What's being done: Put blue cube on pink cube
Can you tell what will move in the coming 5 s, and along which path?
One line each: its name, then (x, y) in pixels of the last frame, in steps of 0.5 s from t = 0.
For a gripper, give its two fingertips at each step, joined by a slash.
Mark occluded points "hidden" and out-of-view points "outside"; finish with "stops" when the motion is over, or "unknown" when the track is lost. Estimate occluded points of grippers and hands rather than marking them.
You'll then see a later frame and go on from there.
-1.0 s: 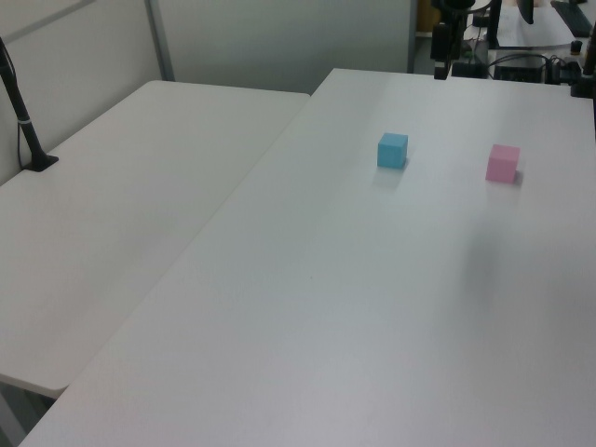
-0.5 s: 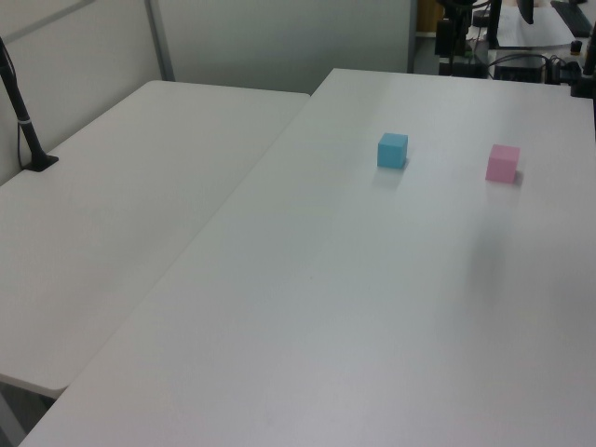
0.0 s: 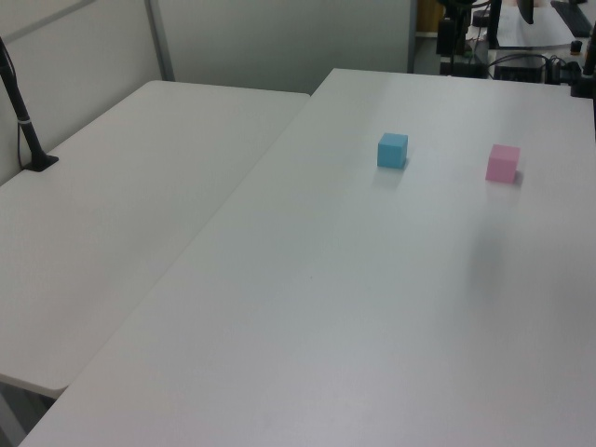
blue cube: (392, 151) (392, 151) (392, 151) (392, 151) (392, 151) (392, 151) (392, 151) (391, 148) (394, 124) (406, 87) (412, 63)
gripper: (458, 56)/(446, 75) (473, 37)/(466, 54) (479, 37)/(471, 53) (437, 71)/(427, 88) (412, 109)/(402, 127) (401, 134)/(391, 152) (400, 144)/(390, 162) (396, 149)/(389, 161) (398, 125)/(391, 136) (412, 84)/(405, 95) (414, 65)/(407, 76)

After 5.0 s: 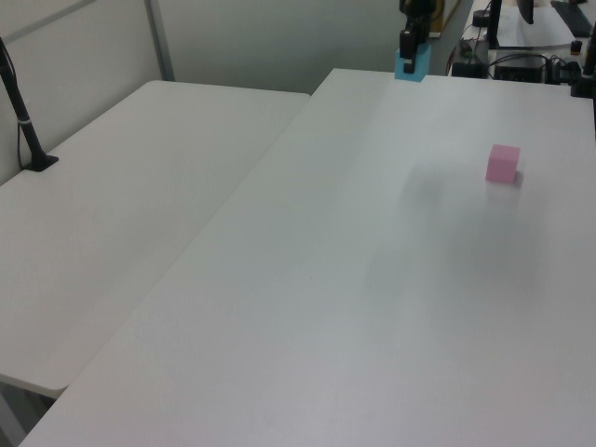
blue cube: (413, 61) (469, 63) (517, 88) (515, 119) (515, 129) (508, 138) stops
gripper: (416, 63)/(408, 75) (484, 56)/(481, 68) (517, 89)/(515, 102) (516, 120)/(513, 133) (518, 128)/(514, 140) (511, 137)/(506, 149) (509, 133)/(501, 151) (509, 112)/(502, 130) (503, 69)/(497, 86) (488, 32)/(481, 50) (471, 41)/(464, 60)

